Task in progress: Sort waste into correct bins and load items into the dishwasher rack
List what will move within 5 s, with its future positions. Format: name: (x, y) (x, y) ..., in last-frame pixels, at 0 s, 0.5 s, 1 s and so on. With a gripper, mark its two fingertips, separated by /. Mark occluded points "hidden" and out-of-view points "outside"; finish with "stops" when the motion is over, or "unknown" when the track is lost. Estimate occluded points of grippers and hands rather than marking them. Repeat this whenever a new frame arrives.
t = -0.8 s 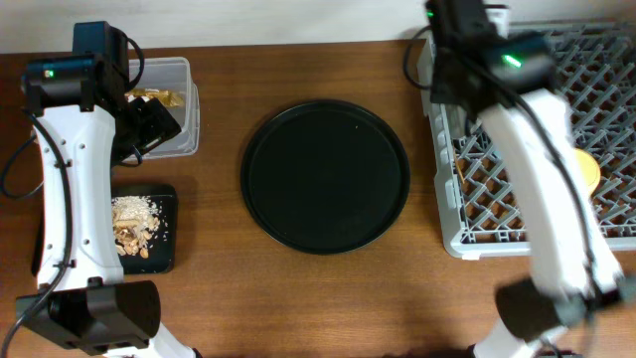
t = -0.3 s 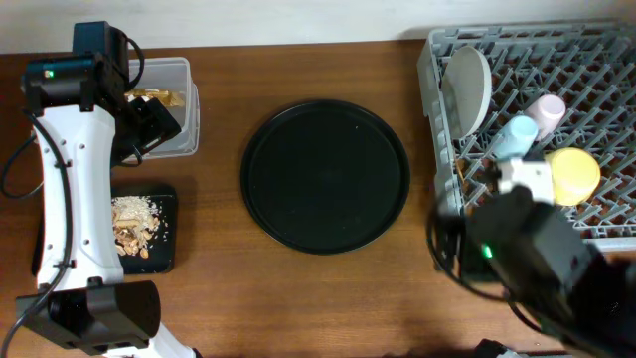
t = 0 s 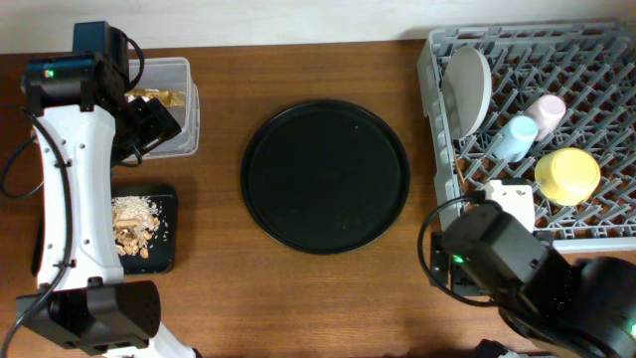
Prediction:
robot's left gripper: (116, 174)/(165, 140) (116, 174)/(165, 140) (116, 174)/(165, 140) (116, 174)/(165, 140) (116, 174)/(165, 140) (116, 174)/(165, 140) (116, 174)/(165, 140) (116, 174)/(165, 140) (114, 174)/(163, 140) (114, 177)/(170, 151) (155, 220)/(208, 205)
robot's right gripper: (434, 243)/(503, 242) (417, 238)/(484, 234) (450, 221)/(501, 226) (451, 213)/(496, 211) (458, 214)/(505, 217) stops

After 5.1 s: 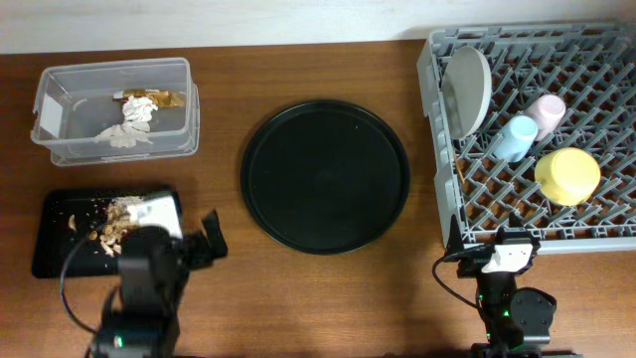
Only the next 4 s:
robot's left gripper: (160, 226)/(213, 214) (176, 226)/(227, 225) (177, 225)/(229, 226) (171, 227)/(225, 229) (166, 228)/(220, 229) stops

